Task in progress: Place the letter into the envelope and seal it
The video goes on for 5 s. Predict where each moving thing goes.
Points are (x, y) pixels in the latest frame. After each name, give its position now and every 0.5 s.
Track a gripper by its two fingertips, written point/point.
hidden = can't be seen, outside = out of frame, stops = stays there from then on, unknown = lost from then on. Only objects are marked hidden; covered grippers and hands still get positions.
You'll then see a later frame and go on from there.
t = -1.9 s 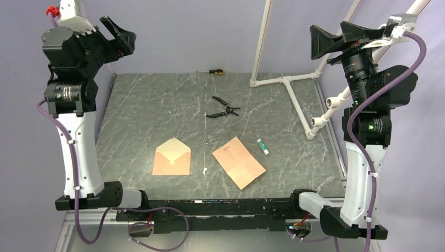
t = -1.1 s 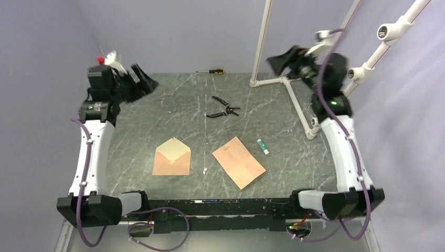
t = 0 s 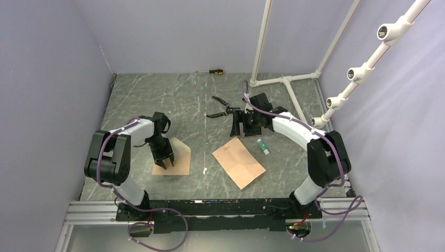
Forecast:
peach envelope: (172, 159) (174, 150) (177, 142) stops
peach paper letter: (238, 162) (238, 164) (238, 165) (235, 145) (230, 106) (225, 80) (220, 80) (215, 79) (211, 78) stops
robot's left gripper: (165, 168)/(172, 165) (168, 152)/(173, 151) (169, 129)/(182, 127) (172, 121)/(188, 118) (189, 98)/(199, 97) (207, 87)/(211, 88) (210, 77)/(210, 77) (210, 74)/(210, 74) stops
robot's right gripper: (231, 135)/(245, 135) (232, 142)/(246, 141) (230, 142)/(237, 142) (231, 140)/(231, 140) (234, 89)/(234, 89) (243, 45)/(243, 45) (242, 39)/(242, 39) (228, 76)/(230, 66) (228, 70)/(237, 65) (218, 71)/(227, 71) (213, 68)/(215, 69)

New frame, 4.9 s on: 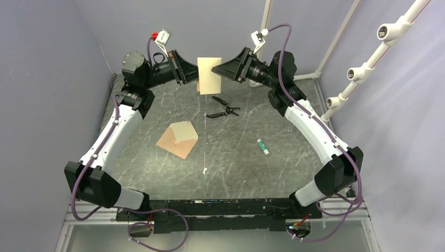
peach paper letter: (209, 75) (214, 67) (218, 59) (213, 50) (213, 51) (215, 67) (215, 93) (214, 80) (218, 53) (215, 69) (212, 94)
robot's left gripper: (208, 71)/(208, 71) (208, 73)/(208, 73) (195, 74)/(203, 79) (205, 66)/(208, 68) (205, 63)/(206, 63) (205, 77)/(205, 77) (203, 100)/(203, 100) (202, 81)/(206, 92) (205, 56)/(207, 58) (200, 63)/(207, 71) (204, 89)/(206, 96)
robot's right gripper: (212, 68)/(216, 69) (214, 67)/(214, 67) (224, 53)/(224, 53) (220, 43)/(220, 43) (220, 45)/(220, 45) (218, 66)/(225, 58) (222, 89)/(222, 76) (220, 76)/(221, 76) (228, 49)/(228, 49) (222, 64)/(222, 64) (216, 89)/(216, 89)

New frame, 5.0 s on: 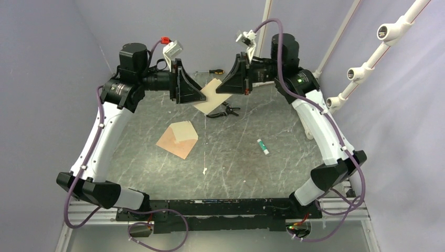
peach envelope: (178, 139) (178, 139) (178, 139) (178, 139) (178, 139) (178, 139) (179, 140) (183, 140) (188, 141) (193, 142) (195, 141)
peach paper letter: (212, 97) (207, 102) (206, 82) (204, 73) (202, 70) (197, 105) (189, 115) (190, 123) (196, 130) (198, 137) (199, 138)
robot's left gripper: (204, 91)/(206, 97) (205, 102)/(205, 102) (203, 82)/(203, 82) (200, 74)/(200, 74) (197, 72)/(199, 72) (156, 127)/(171, 116) (153, 156)/(165, 144) (163, 146)/(172, 137) (171, 140)/(178, 133) (177, 145)/(184, 138) (177, 145)/(183, 139)
robot's right gripper: (215, 90)/(215, 90) (211, 96)/(211, 94) (211, 78)/(213, 73) (209, 67)/(209, 66) (204, 71)/(204, 71) (198, 105)/(198, 105) (188, 122)/(188, 122) (195, 126)/(195, 126) (204, 133)/(204, 133) (199, 140)/(199, 140) (194, 138)/(203, 138)

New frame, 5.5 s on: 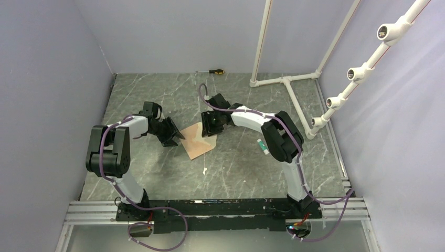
green and white glue stick: (263, 146) (263, 146) (263, 146) (263, 146) (263, 146) (263, 146) (263, 146) (258, 144) (235, 132) (224, 127) (218, 124)
robot's left gripper: (177, 145)/(184, 138) (180, 144)/(187, 138) (182, 144)/(188, 138) (182, 144)/(190, 136) (170, 144)/(184, 136) (173, 135)/(187, 126) (178, 126)/(190, 118) (185, 121)/(195, 113) (205, 122)/(215, 114) (215, 126)/(221, 122) (219, 125)/(221, 124)
robot's right gripper: (202, 136)/(208, 135) (199, 137)/(205, 136) (195, 138)/(200, 137) (195, 136)/(200, 136) (216, 119)/(225, 119) (257, 137)/(272, 139) (260, 146)/(271, 147) (257, 149)/(261, 148) (236, 139)/(239, 138) (221, 129)/(224, 126) (221, 130)/(223, 126)

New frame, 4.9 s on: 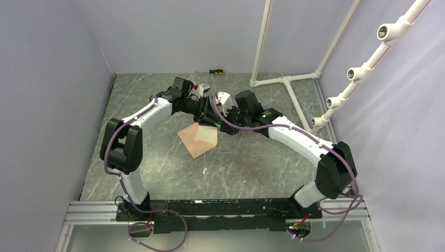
green and white glue stick: (218, 125) (214, 120) (215, 91) (216, 88) (216, 87) (214, 87) (195, 87) (191, 97) (193, 109) (194, 113) (195, 109)
small white glue cap: hidden hidden (221, 91) (222, 88) hidden hidden (238, 89) hidden hidden (257, 135) (257, 135)
robot's left gripper: (218, 125)/(221, 123) (220, 122)/(221, 121) (214, 91)/(214, 89) (215, 87)/(215, 85) (215, 88)/(215, 85) (213, 88)/(213, 86) (187, 84)/(186, 82) (188, 93)/(189, 91) (193, 111)/(195, 110) (193, 112)/(195, 111) (194, 107)/(196, 106)
robot's right gripper: (220, 129)/(223, 126) (218, 129)/(227, 120) (224, 97)/(231, 101) (220, 86)/(221, 92) (219, 86)/(219, 90) (219, 88)/(219, 90) (239, 85)/(239, 87) (245, 108)/(248, 110) (257, 132)/(260, 132) (255, 136)/(260, 136) (252, 131)/(263, 131)

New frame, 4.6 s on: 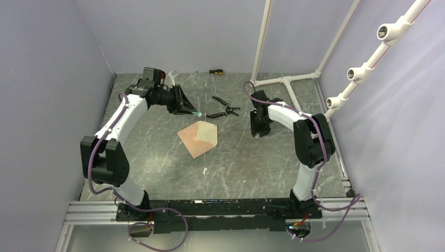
green and white glue stick: (194, 113) (195, 108) (206, 111) (210, 113) (209, 98) (206, 82) (205, 81) (206, 83) (205, 92) (206, 105) (205, 109)
robot's left gripper: (194, 112)/(196, 110) (194, 107)/(197, 106) (205, 111)/(207, 110) (209, 111)/(210, 112) (206, 98)/(212, 101) (203, 80)/(209, 83) (207, 80)/(209, 82) (208, 82)/(209, 82) (209, 90)/(210, 91) (210, 104)/(210, 106) (210, 108)/(209, 110)
robot's right gripper: (254, 136)/(261, 136) (251, 124)/(264, 124) (213, 119)/(220, 108) (208, 118)/(209, 114) (206, 109)/(208, 106) (200, 91)/(202, 89) (198, 91)/(200, 89) (197, 93)/(199, 91) (220, 95)/(228, 87) (214, 99)/(215, 92) (206, 100)/(206, 96)

